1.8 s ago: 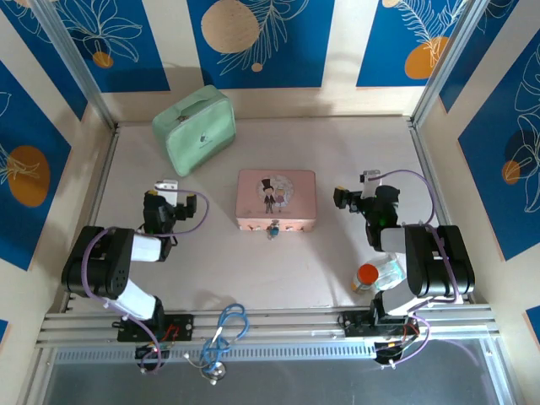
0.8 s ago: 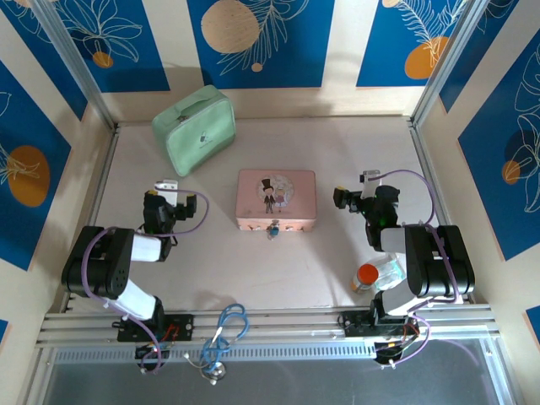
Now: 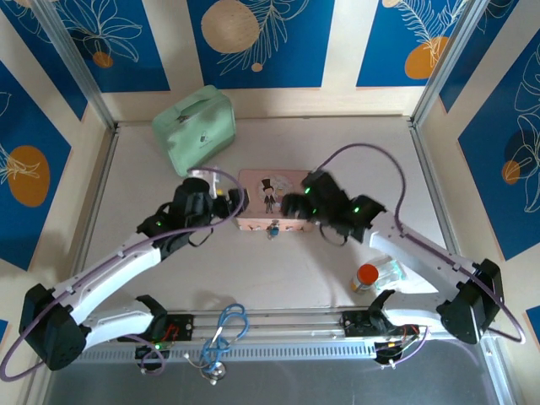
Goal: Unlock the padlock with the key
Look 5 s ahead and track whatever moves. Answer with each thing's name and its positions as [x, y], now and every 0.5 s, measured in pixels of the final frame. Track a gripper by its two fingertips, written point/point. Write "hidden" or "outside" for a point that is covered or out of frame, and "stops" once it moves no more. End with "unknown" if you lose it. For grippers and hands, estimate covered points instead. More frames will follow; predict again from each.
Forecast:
robot's left gripper: [223, 193]/[245, 193] [237, 216]/[251, 212] [238, 227]/[248, 224] [240, 227]/[248, 224] [242, 230]/[250, 227] [244, 231]/[252, 228] [244, 233]/[251, 230] [245, 241]/[256, 237] [259, 244]/[265, 243] [264, 245]/[271, 244] [270, 244]/[275, 243]
robot's right gripper: [290, 193]/[317, 200] [273, 227]/[293, 230] [271, 224]/[290, 228] [269, 222]/[286, 225] [268, 221]/[281, 223] [267, 221]/[279, 223] [270, 222]/[276, 223] [270, 224]/[276, 225] stops

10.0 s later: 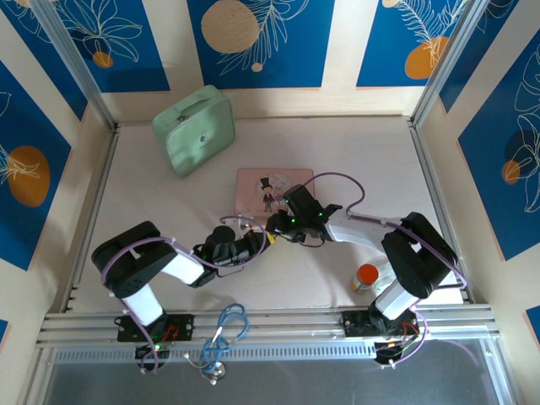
robot's left gripper: [273, 240]/[273, 240] [273, 240]/[273, 240] [274, 240]/[274, 240] [267, 245]/[273, 241] [270, 244]/[275, 241] [274, 244]/[279, 242] [278, 242]/[280, 242] [279, 241]/[279, 241] [273, 238]/[273, 238] [264, 238]/[278, 244] [229, 231]/[247, 230]

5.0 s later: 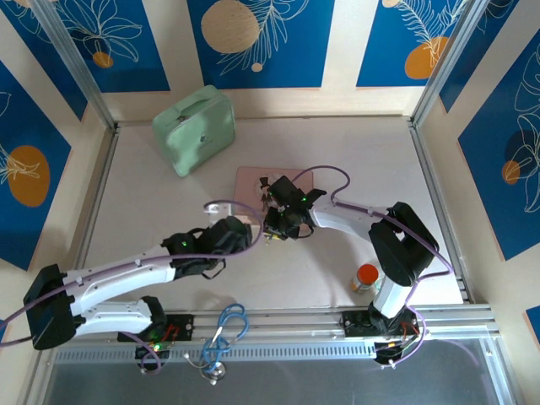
robot's left gripper: [228, 231]/[246, 230] [222, 220]/[241, 216] [225, 213]/[242, 208] [225, 211]/[241, 206] stops
robot's right gripper: [265, 225]/[270, 227] [266, 226]/[271, 228] [268, 232]/[286, 238] [266, 230]/[282, 232] [274, 225]/[288, 228] [279, 216]/[291, 219] [275, 216]/[289, 218] [266, 227]/[283, 229] [266, 226]/[278, 227] stops

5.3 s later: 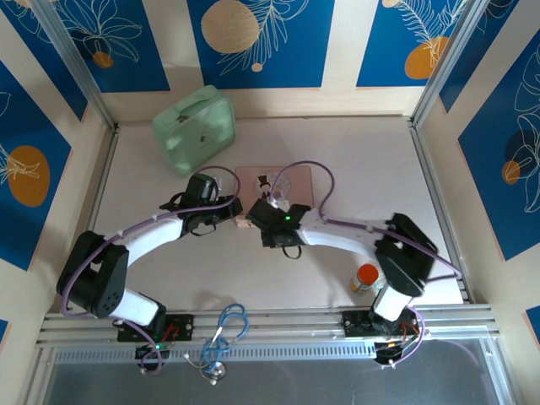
robot's right gripper: [269, 228]/[282, 228] [288, 221]/[291, 222] [278, 223]/[281, 223] [266, 222]/[268, 222] [265, 221]/[278, 221] [266, 221]/[284, 222] [268, 221]/[268, 222] [267, 218]/[268, 218] [266, 218]/[268, 218] [269, 218]/[270, 218] [266, 213]/[267, 213]

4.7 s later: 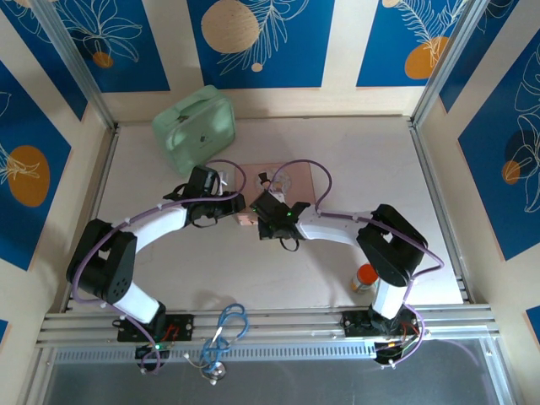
robot's right gripper: [268, 219]/[269, 219] [266, 212]/[267, 211] [271, 220]/[274, 220] [270, 215]/[272, 215] [265, 212]/[275, 211] [274, 214]/[288, 215] [270, 214]/[283, 214] [268, 213]/[279, 212] [269, 217]/[276, 217] [269, 224]/[275, 225] [272, 223]/[277, 224]

